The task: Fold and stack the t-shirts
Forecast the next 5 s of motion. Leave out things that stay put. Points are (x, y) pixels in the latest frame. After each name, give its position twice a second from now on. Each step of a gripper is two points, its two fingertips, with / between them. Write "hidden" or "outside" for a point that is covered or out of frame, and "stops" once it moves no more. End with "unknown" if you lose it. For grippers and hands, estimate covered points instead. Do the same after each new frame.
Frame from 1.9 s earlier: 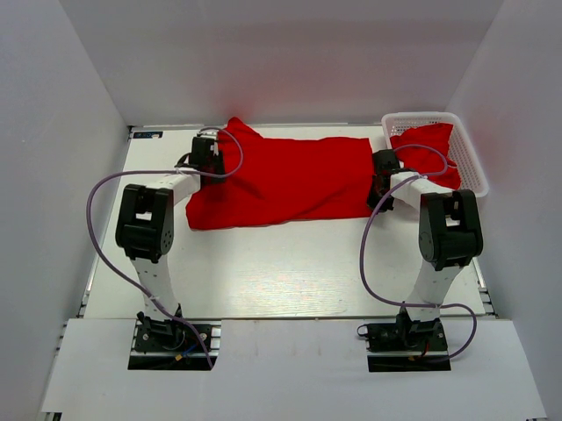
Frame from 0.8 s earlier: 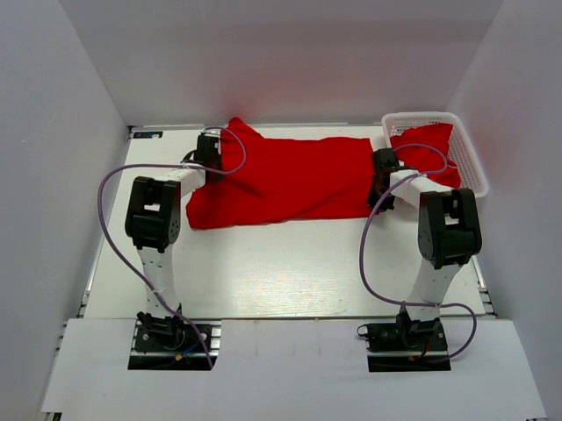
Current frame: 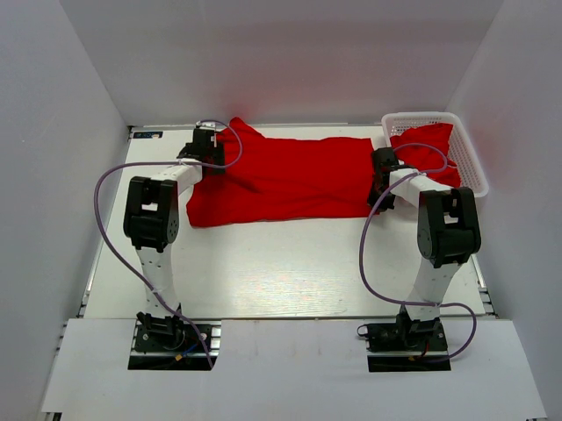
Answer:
red t-shirt: (279, 176) (279, 176) (281, 178) (283, 188) (280, 215) (279, 228) stops
robot's left gripper: (198, 169)/(218, 168) (192, 174)/(217, 170) (197, 217)/(221, 210) (202, 222)/(205, 221) (189, 280)/(201, 273) (181, 220)/(209, 210) (225, 203)/(251, 208) (228, 216)/(252, 228) (229, 221)/(247, 232) (233, 226)/(234, 227) (238, 224)/(238, 224)
robot's right gripper: (377, 211)/(377, 211) (377, 211)/(377, 211) (376, 212)/(376, 212) (376, 221)/(376, 221) (378, 259)/(386, 262) (364, 227)/(391, 232) (364, 226)/(390, 229) (365, 228)/(392, 230) (369, 227)/(397, 230) stops

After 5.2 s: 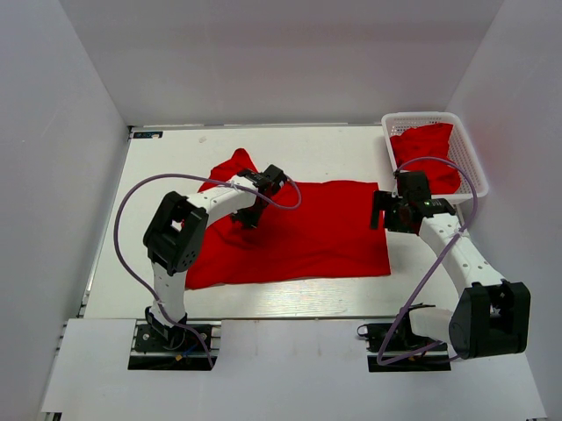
robot's left gripper: (235, 223)/(242, 227) (227, 224)/(248, 235) (232, 236)/(234, 236) (234, 229)/(234, 229) (241, 219)/(241, 219) (243, 213)/(243, 213) (243, 212)/(250, 214) (239, 182)/(264, 189) (227, 153)/(251, 158) (231, 157)/(248, 161) (232, 152)/(247, 155)
robot's right gripper: (373, 225)/(401, 228) (373, 225)/(401, 228) (372, 225)/(400, 228) (372, 225)/(400, 228) (372, 227)/(400, 230) (372, 227)/(400, 230) (370, 228)/(398, 230) (368, 227)/(396, 229) (363, 202)/(390, 204) stops

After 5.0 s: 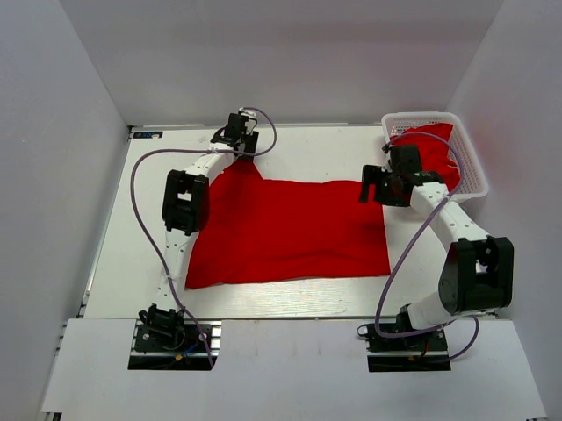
robot's left gripper: (231, 152)/(247, 156) (240, 153)/(240, 153) (240, 152)/(240, 152) (234, 151)/(234, 151) (229, 150)/(229, 150) (229, 149)/(229, 149) (230, 152)/(230, 152) (220, 164)/(220, 164) (216, 182)/(216, 182) (213, 208)/(213, 208) (209, 212)/(209, 212)
robot's right gripper: (360, 200)/(386, 203) (360, 201)/(386, 204) (356, 174)/(381, 180) (352, 170)/(375, 176) (350, 167)/(373, 174) (350, 167)/(366, 172) (358, 168)/(358, 168) (362, 171)/(362, 171) (363, 173)/(363, 173) (364, 177)/(364, 177) (364, 178)/(364, 178)

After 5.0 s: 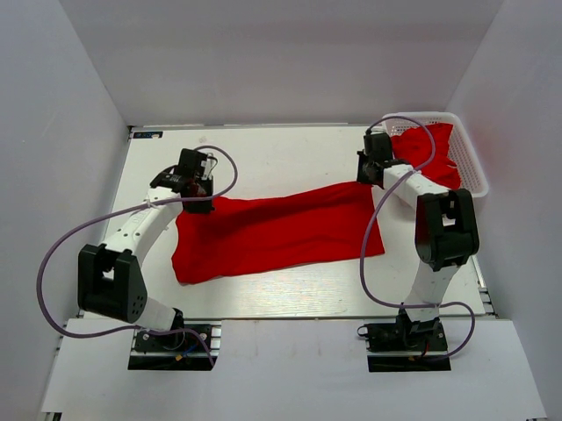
red t-shirt: (277, 232) (277, 234) (276, 237) (273, 239) (273, 239) (272, 239) (269, 237) (264, 234) (264, 231) (264, 228) (264, 225)
robot's left gripper: (208, 211)/(208, 211) (213, 232)/(213, 232) (217, 247)/(217, 247) (208, 259)/(235, 258) (206, 240)/(234, 240) (206, 232)/(232, 230) (200, 231)/(226, 225) (196, 226)/(222, 221) (196, 224)/(222, 218) (196, 219)/(222, 214) (195, 208)/(220, 204)
robot's right gripper: (364, 178)/(364, 178) (364, 179)/(364, 179) (364, 186)/(364, 186) (365, 193)/(368, 193) (369, 188)/(389, 191) (330, 196)/(347, 194) (336, 211)/(348, 210) (371, 217)/(386, 219) (337, 186)/(354, 185) (333, 194)/(349, 194) (354, 225)/(372, 226)

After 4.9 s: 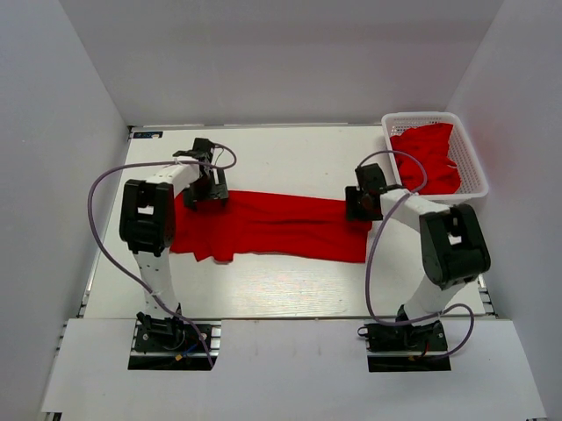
robot's left gripper: (196, 209)/(221, 205) (195, 193)/(220, 190) (183, 197)/(210, 192) (175, 191)/(201, 188) (185, 188)/(206, 188) (188, 186)/(201, 186) (193, 185)/(200, 186) (197, 189)/(202, 189) (201, 185)/(201, 185) (200, 171)/(200, 171) (203, 179)/(204, 179)
robot's right gripper: (350, 219)/(368, 218) (354, 228)/(376, 228) (328, 211)/(352, 207) (324, 226)/(347, 222) (328, 217)/(352, 216) (331, 217)/(356, 216) (333, 218)/(358, 218) stops

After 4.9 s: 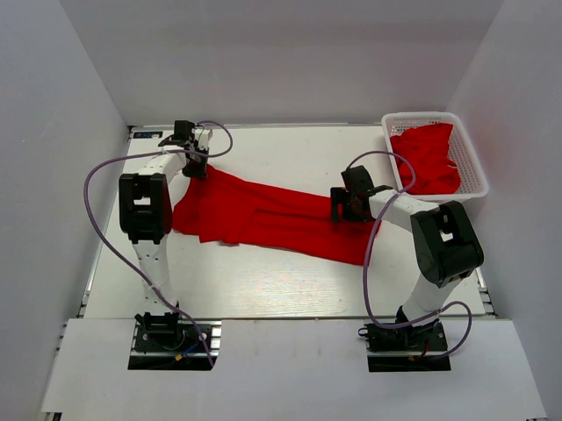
robot's left gripper: (203, 178)/(203, 178) (191, 172)/(214, 175) (186, 187)/(211, 183) (197, 218)/(221, 213) (210, 167)/(232, 163) (252, 143)/(270, 140) (251, 142)/(270, 138) (213, 118)/(240, 115) (207, 271)/(233, 267) (222, 286)/(246, 283) (239, 288)/(249, 287)
robot's right gripper: (336, 219)/(361, 219) (336, 219)/(361, 219) (337, 212)/(362, 211) (335, 216)/(360, 215) (319, 236)/(341, 232) (276, 275)/(284, 263) (281, 271)/(294, 256) (296, 262)/(312, 243) (297, 277)/(315, 259) (299, 289)/(323, 280) (302, 286)/(315, 283)

